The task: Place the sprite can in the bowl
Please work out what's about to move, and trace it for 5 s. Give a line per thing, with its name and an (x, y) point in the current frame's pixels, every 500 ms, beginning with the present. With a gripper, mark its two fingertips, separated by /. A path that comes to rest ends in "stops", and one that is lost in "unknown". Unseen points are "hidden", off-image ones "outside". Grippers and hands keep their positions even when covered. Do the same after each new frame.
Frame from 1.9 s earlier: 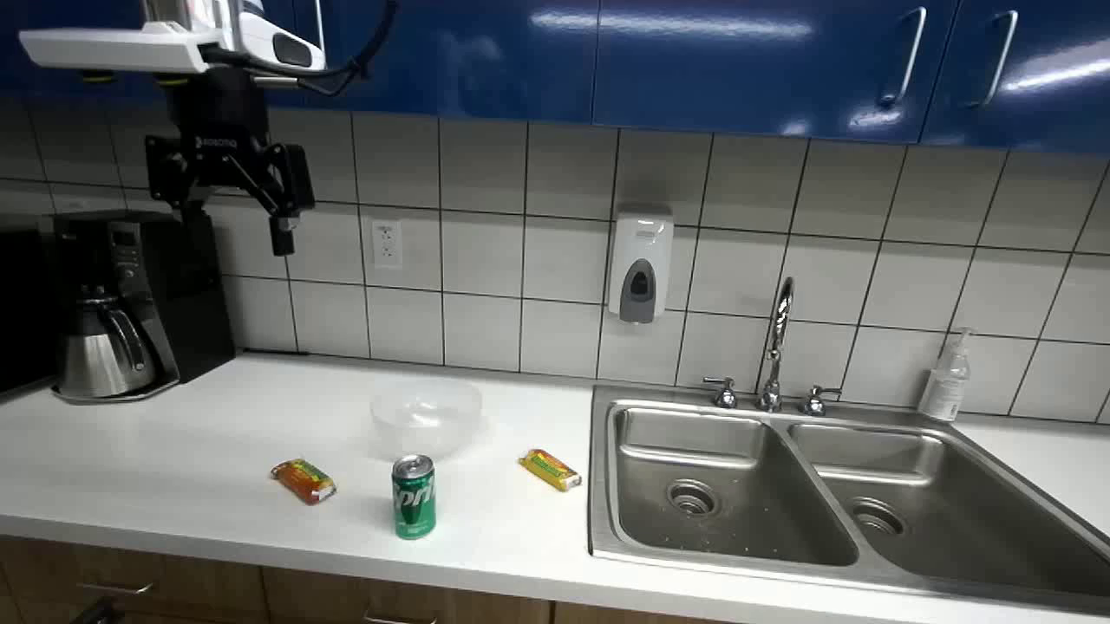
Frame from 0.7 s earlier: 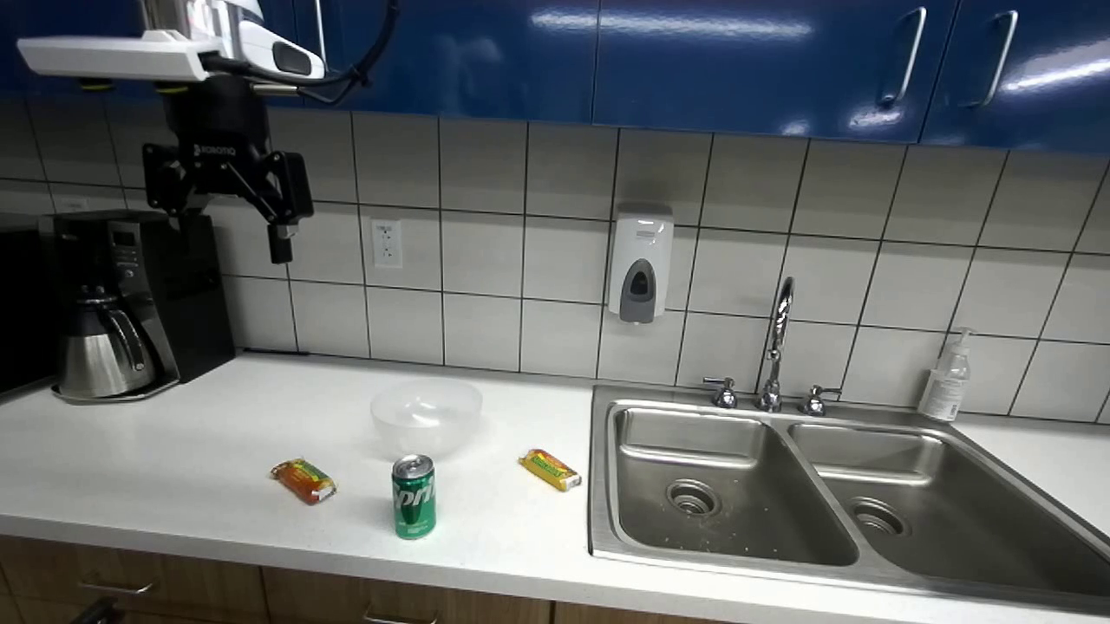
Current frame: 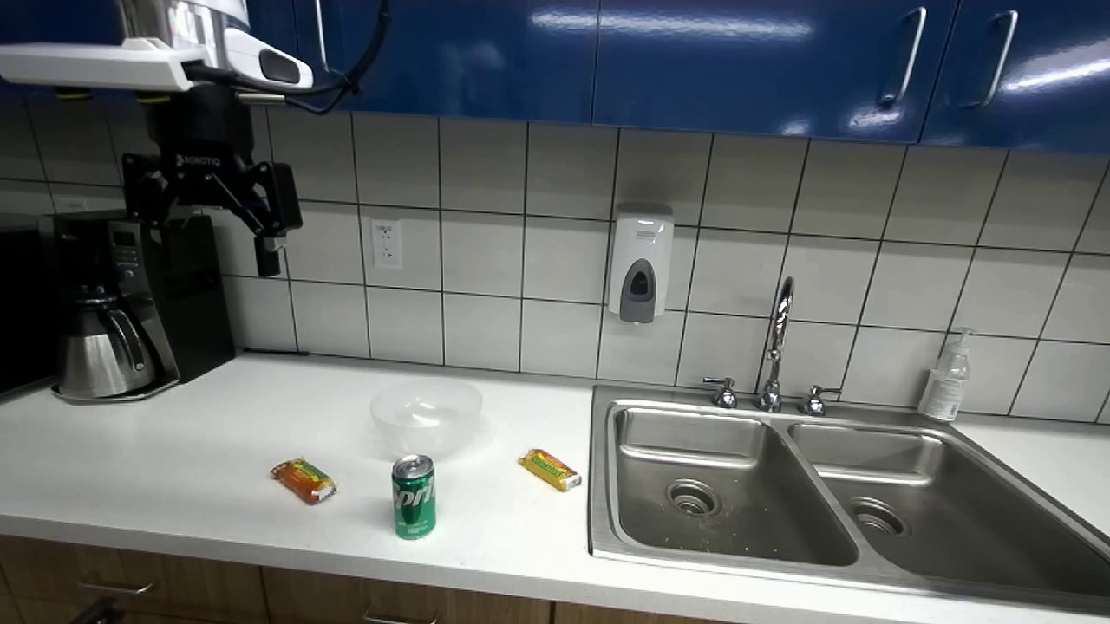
gripper: (271, 274)/(185, 269) (270, 297)/(177, 294) (306, 333)/(214, 332) (359, 359)/(276, 357) (384, 400)/(306, 397) (393, 442)/(318, 438) (411, 468)/(340, 464) (421, 479)/(356, 470) (428, 483)/(369, 469) (433, 474)/(379, 462) (439, 471)/(388, 459)

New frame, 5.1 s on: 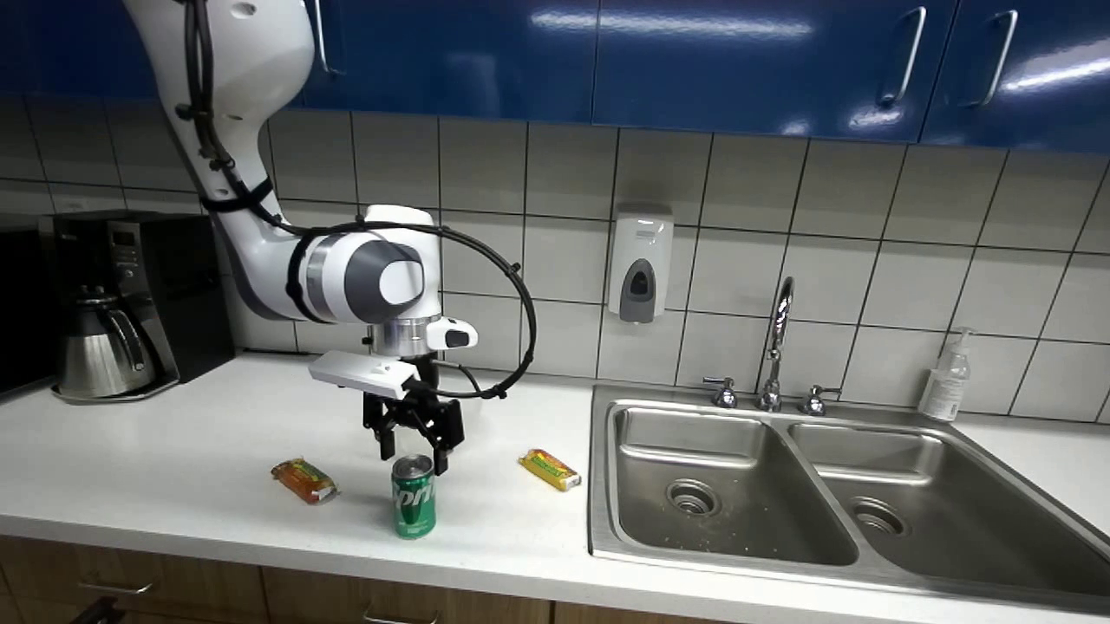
green Sprite can: (413, 496) (413, 496) (413, 496) (413, 496) (413, 496) (414, 478) (413, 444) (410, 413) (412, 399) (416, 397) (420, 394)
gripper: (440, 471)/(389, 459) (436, 475)/(387, 464) (437, 481)/(388, 469) (441, 488)/(392, 476) (433, 497)/(400, 487) (434, 486)/(401, 477) (433, 443)/(400, 435) (431, 411)/(398, 404) (427, 390)/(395, 385) (426, 385)/(397, 380) (430, 391)/(405, 386)

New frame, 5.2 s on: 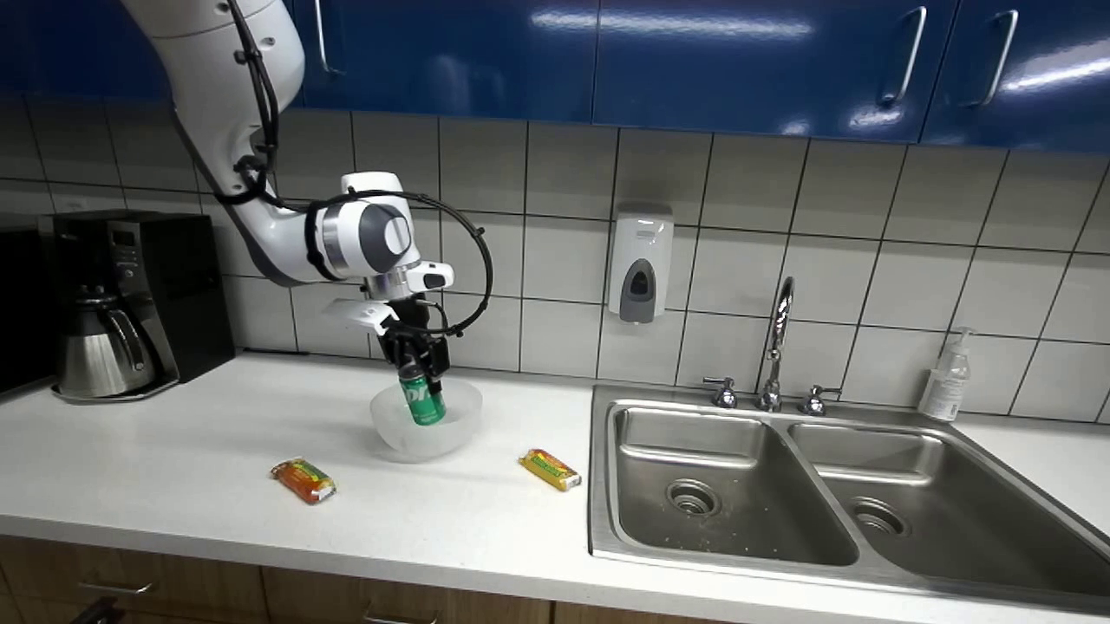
green Sprite can: (421, 393) (426, 399) (430, 404) (434, 412) (437, 420) stops
gripper: (436, 393)/(411, 387) (441, 400)/(418, 395) (443, 409)/(423, 399) (448, 425)/(431, 413) (450, 426)/(432, 411) (453, 423)/(429, 405) (450, 408)/(426, 390) (447, 393)/(422, 376) (424, 395)/(397, 378) (392, 396)/(362, 375) (349, 396)/(314, 371)

